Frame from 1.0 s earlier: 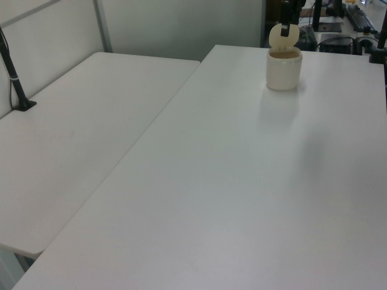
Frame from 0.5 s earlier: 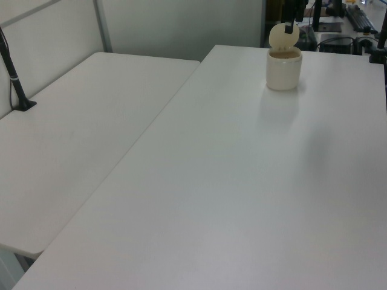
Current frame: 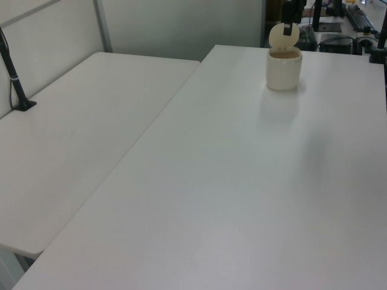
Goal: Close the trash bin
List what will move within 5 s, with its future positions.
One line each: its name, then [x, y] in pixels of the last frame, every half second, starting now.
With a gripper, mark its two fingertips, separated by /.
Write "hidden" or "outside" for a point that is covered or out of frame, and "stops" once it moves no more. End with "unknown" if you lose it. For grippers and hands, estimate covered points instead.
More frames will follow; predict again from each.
cream trash bin lid: [284, 36] [284, 36] [284, 36] [284, 36] [284, 36] [284, 36] [284, 36] [284, 36] [284, 36] [285, 40] [285, 50]
gripper: [297, 24]/[288, 35] [290, 33]/[283, 45] [288, 39]/[284, 46] [286, 43]/[286, 43] [285, 33]/[285, 33] [282, 17]/[282, 17] [287, 2]/[287, 3] [297, 11]/[297, 11] [290, 22]/[289, 22] [280, 34]/[280, 34] [282, 53]/[282, 53]

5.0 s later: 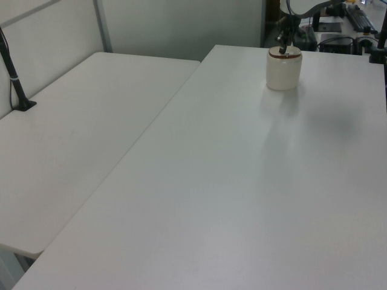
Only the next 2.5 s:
gripper: [282, 53]/[282, 53] [282, 57]/[282, 57] [275, 35]/[274, 35] [254, 45]/[254, 45] [261, 52]/[261, 52] [273, 51]/[272, 53]

